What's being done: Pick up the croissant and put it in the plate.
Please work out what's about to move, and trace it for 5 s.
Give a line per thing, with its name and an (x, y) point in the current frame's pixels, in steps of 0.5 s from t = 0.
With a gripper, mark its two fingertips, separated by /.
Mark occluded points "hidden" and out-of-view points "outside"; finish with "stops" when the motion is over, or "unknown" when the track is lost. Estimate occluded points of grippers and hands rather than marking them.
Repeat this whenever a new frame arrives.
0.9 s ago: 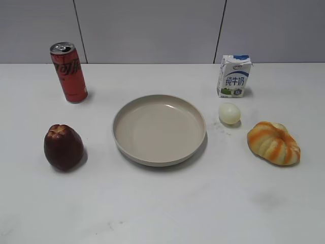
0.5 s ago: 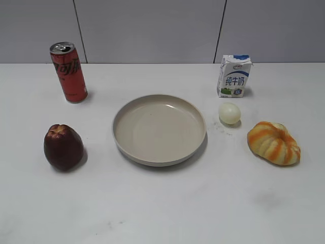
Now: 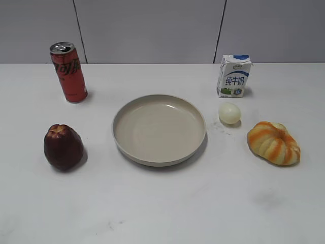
orange striped croissant: (274, 143) (274, 143) (274, 143) (275, 144) (275, 145) (265, 122) (216, 97) (165, 112) (159, 124) stops
robot's right gripper: outside outside (260, 117)/(286, 116) (250, 141)/(274, 138) (263, 148)/(271, 146) (269, 134)/(276, 132) (200, 77)/(206, 74) (152, 118)/(156, 114) (140, 128)/(161, 111) (175, 68)/(199, 59) (283, 40)/(310, 41)

